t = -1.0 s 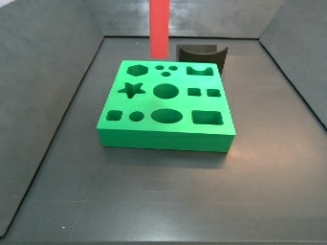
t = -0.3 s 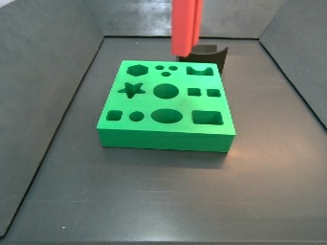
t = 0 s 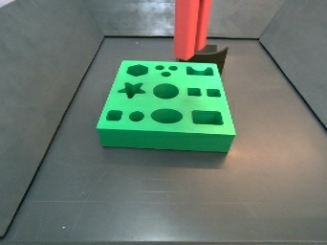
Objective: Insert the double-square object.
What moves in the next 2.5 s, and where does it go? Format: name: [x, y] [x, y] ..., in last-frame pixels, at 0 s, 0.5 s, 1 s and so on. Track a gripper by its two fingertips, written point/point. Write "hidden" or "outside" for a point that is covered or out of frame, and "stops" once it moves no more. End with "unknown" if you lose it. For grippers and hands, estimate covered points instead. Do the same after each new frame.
red double-square peg: [193, 6] [201, 12] [204, 20] [200, 38] [208, 49] [213, 66]
gripper: outside outside outside [192, 25]/[188, 18] [200, 40]/[199, 31] [206, 54]/[205, 44]

